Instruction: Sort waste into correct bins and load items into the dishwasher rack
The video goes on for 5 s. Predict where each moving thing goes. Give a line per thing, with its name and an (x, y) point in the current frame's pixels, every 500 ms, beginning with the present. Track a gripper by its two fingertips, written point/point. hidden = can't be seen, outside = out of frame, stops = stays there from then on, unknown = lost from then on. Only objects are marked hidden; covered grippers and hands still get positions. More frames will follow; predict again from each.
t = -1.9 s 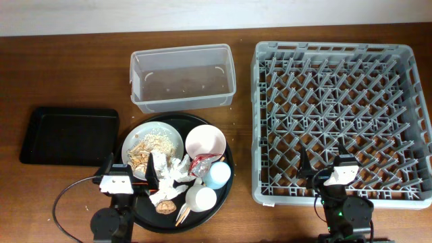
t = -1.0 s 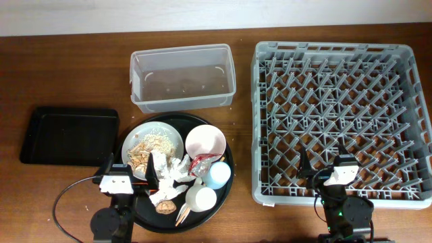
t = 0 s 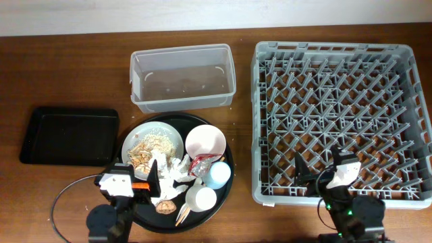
red foil wrapper: (203, 164) (203, 164) (203, 164) (200, 156) (197, 102) (193, 72) (189, 80) (187, 84) stops
crumpled white napkin: (180, 169) (180, 169) (180, 169) (180, 171) (180, 171) (180, 171) (180, 171) (180, 171) (182, 169) (181, 99) (165, 95)
robot's left gripper: (118, 160)/(154, 162) (122, 150)/(158, 151) (165, 149)/(195, 154) (186, 156)/(191, 158) (186, 114)/(186, 114) (169, 76)/(191, 80) (153, 150)/(182, 154) (168, 162)/(188, 164) (179, 165)/(179, 165) (170, 83)/(170, 83) (141, 107)/(176, 109)
robot's right gripper: (297, 153)/(331, 147) (296, 153)/(329, 152) (292, 160)/(324, 160) stops

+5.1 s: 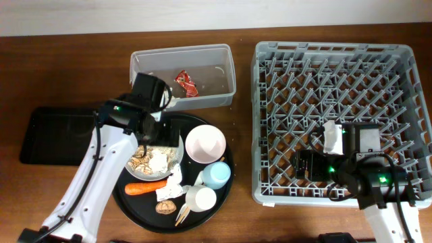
crumpled white napkin: (159, 163) hidden hidden (168, 91) (173, 90) stops
crumpled white napkin: (171, 187) (171, 187) (173, 186) (173, 186) (173, 186) (173, 186) (174, 153) (174, 112) (175, 88) stops
robot's left gripper: (137, 136)/(173, 137) (148, 166)/(175, 163) (162, 165)/(162, 165) (160, 99)/(160, 99) (141, 107)/(166, 103) (151, 194)/(177, 191) (164, 193)/(164, 193) (167, 88)/(167, 88) (134, 104)/(167, 99) (109, 160)/(145, 151) (97, 162)/(131, 147)
robot's right gripper: (292, 160)/(324, 160) (292, 160)/(324, 160) (292, 160)/(325, 160) (292, 159)/(324, 159) (292, 159)/(324, 159) (292, 160)/(325, 161) (292, 161)/(325, 161) (292, 161)/(325, 161) (290, 162)/(322, 163) (292, 153)/(326, 152) (206, 172)/(238, 164)

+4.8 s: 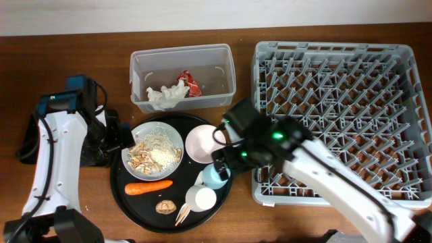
light blue cup: (217, 175) (217, 175) (217, 175) (305, 145) (407, 135) (416, 143) (408, 146) (405, 148) (406, 145) (407, 137) (410, 136)
robot's right gripper: (217, 169)/(248, 156) (208, 175)/(238, 170) (211, 177)/(228, 173) (255, 117)/(274, 118) (418, 132)/outside (416, 133)/(430, 147) (393, 133)/(415, 157) (377, 138)/(394, 152) (396, 130)/(413, 145) (418, 126)/outside (244, 167)/(270, 155)

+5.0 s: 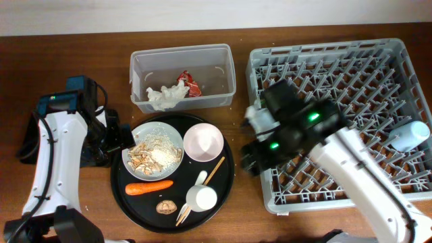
white cup: (201, 198) hidden hidden hidden hidden (379, 138) (376, 139) (372, 140) (370, 140) hidden (370, 140)
pink bowl: (203, 142) (203, 142) (203, 142) (203, 142) (203, 142) (203, 142) (203, 142) (204, 141) (256, 118) (357, 79) (416, 65)
robot's right gripper: (244, 167)/(270, 155) (196, 206)/(222, 186) (199, 208)/(216, 196) (242, 156)/(262, 152) (387, 132)/(404, 145) (373, 133)/(390, 147) (354, 128)/(378, 146) (209, 139)/(228, 130) (234, 119)/(235, 119) (428, 86)/(429, 86) (421, 69)/(421, 69)

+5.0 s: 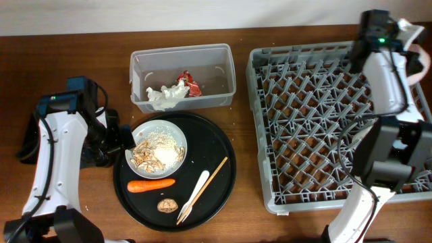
pink bowl: (416, 65) hidden hidden hidden hidden (354, 84) stops
pale grey plate: (156, 149) (156, 149) (156, 149) (156, 149) (156, 149) (156, 149) (157, 147) (156, 147) (147, 146) (117, 133) (84, 122)
rice and food scraps: (157, 152) (157, 152) (157, 152) (157, 152) (157, 152) (157, 152) (157, 150) (157, 150) (147, 149) (115, 138) (83, 134)
orange carrot: (151, 185) (151, 185) (151, 185) (151, 185) (151, 185) (150, 184) (146, 180) (142, 177) stops
robot's left gripper: (97, 164)/(132, 149) (98, 165)/(132, 150) (98, 164)/(132, 150) (123, 148)/(157, 140) (179, 134)/(209, 135) (178, 140)/(205, 139) (187, 142)/(191, 142) (187, 145)/(187, 145) (179, 150)/(179, 150) (148, 125)/(148, 125) (111, 106)/(111, 106)
robot's right gripper: (421, 69)/(421, 69) (383, 74)/(384, 74) (331, 87)/(361, 85) (315, 134)/(350, 145) (309, 169)/(343, 182) stops

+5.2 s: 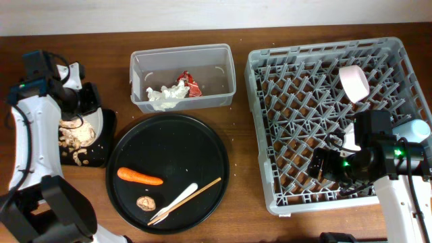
pale grey plate: (74, 120) (76, 106) (72, 101) (99, 101) (177, 139) (189, 153) stops
rice and food scraps: (73, 136) (78, 140) (79, 140) (79, 140) (79, 140) (79, 140) (79, 140) (79, 140) (79, 140) stops
orange carrot: (139, 177) (139, 177) (139, 177) (139, 177) (139, 177) (139, 177) (138, 175) (135, 164) (102, 139) (52, 146) (51, 157)
robot's left gripper: (100, 103)/(100, 103) (83, 93)/(83, 93) (69, 93)/(69, 93) (93, 93)/(93, 93) (206, 147)/(206, 147) (179, 150)/(208, 154) (137, 191)/(156, 165) (145, 179)/(149, 174) (94, 140)/(98, 134) (53, 148)/(55, 142) (51, 155)/(57, 141)

